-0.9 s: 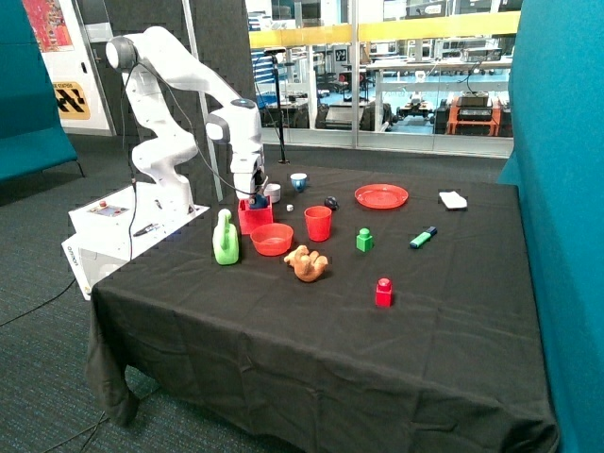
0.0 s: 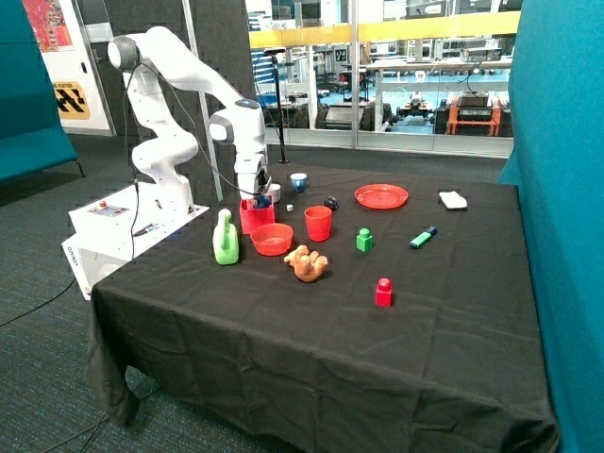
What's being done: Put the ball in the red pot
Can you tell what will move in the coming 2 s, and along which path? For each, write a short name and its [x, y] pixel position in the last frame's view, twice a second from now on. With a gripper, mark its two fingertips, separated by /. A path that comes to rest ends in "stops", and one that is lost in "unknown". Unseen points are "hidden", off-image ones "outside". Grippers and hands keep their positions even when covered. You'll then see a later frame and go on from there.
white robot gripper: [255, 204]/[267, 196] [252, 203]/[267, 194] [252, 197]/[267, 187] [254, 188]/[268, 178] [256, 181]/[268, 171]

